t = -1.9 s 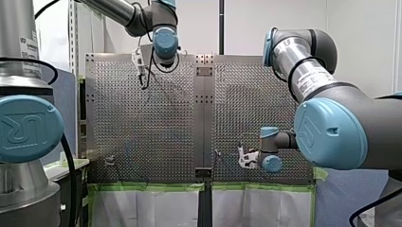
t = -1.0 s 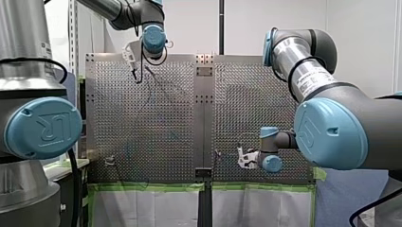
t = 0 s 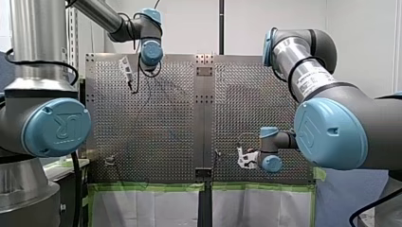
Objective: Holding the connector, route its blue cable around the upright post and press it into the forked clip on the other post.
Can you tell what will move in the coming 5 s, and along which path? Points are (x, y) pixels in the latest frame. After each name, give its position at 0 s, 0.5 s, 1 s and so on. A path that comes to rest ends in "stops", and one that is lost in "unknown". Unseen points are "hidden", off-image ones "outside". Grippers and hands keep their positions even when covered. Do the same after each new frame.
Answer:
robot's left gripper: (148, 66) (146, 66) (140, 71) (131, 65) (136, 58) (132, 51) (135, 63) (134, 67) (132, 72) (136, 75) (137, 80)

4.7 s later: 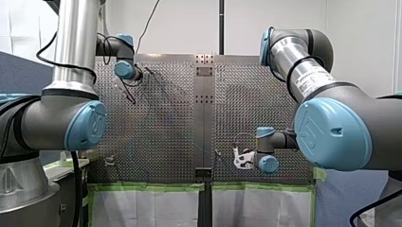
blue cable with connector: (163, 126) (163, 127) (164, 129) (165, 132) (167, 134) (168, 135) (171, 136) (174, 138) (179, 140) (185, 144) (192, 147)
robot's left gripper: (137, 76) (139, 84) (144, 89) (144, 98) (143, 106) (142, 104) (145, 105) (149, 127) (146, 148) (156, 151) (171, 150)

